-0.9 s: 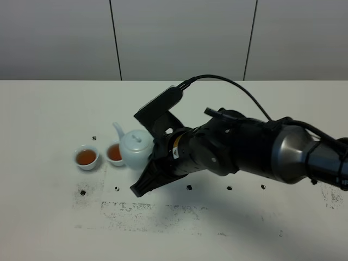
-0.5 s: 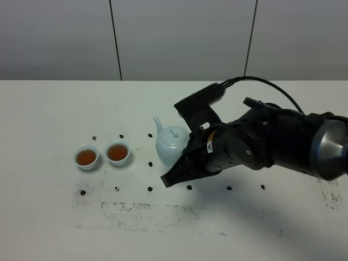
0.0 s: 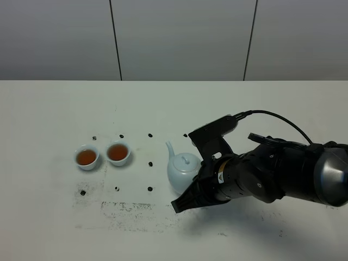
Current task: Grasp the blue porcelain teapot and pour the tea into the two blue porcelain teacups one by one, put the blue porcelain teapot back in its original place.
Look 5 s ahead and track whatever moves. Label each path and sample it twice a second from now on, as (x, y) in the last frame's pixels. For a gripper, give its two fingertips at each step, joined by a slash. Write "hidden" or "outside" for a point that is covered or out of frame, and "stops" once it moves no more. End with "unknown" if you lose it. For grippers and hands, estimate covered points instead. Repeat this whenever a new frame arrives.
pale blue porcelain teapot: (185, 173) (186, 178) (188, 176) (189, 174) (190, 175) stops
black robot gripper: (196, 188)/(200, 184) (197, 192)/(201, 188) (198, 190)/(203, 186) (199, 189)/(204, 184) (196, 192)/(209, 182) (194, 191)/(212, 180) (201, 176)/(215, 162) (208, 162)/(217, 144) (244, 128)/(250, 111) outside outside

